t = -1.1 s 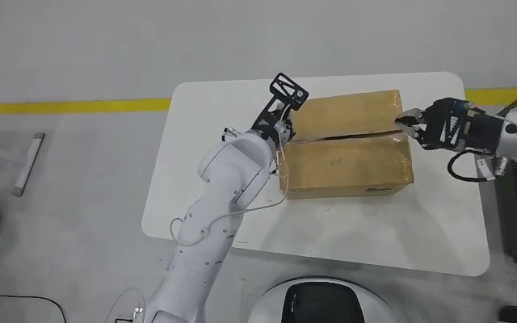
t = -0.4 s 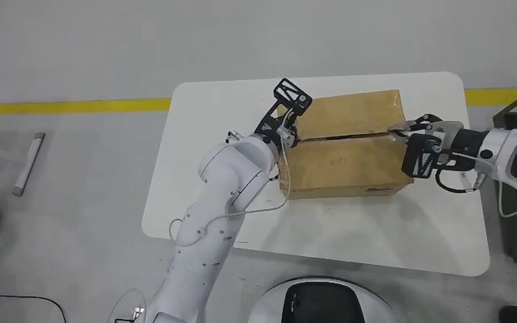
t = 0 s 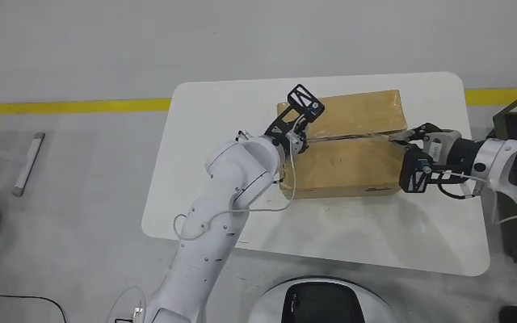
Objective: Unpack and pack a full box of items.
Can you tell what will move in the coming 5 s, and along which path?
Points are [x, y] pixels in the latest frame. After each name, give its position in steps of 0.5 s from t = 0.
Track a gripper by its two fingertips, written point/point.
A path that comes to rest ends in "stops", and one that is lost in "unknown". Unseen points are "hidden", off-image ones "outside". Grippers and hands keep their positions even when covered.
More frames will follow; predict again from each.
robot's left gripper: [305, 127]/[306, 128] [313, 135]/[313, 135] [310, 134]/[310, 134] [311, 134]/[312, 134] [313, 136]/[313, 136] [313, 136]/[314, 136] [310, 134]/[310, 134] [289, 117]/[314, 143] [280, 113]/[313, 146] [271, 104]/[313, 145] [251, 95]/[298, 133]
robot's right gripper: [390, 135]/[390, 135] [390, 137]/[391, 136] [394, 151]/[405, 114] [425, 126]/[464, 80] [397, 118]/[401, 113] [365, 126]/[365, 126] [369, 129]/[369, 128] [375, 120]/[375, 120] [391, 120]/[393, 118] [410, 90]/[411, 90] [359, 113]/[359, 112]

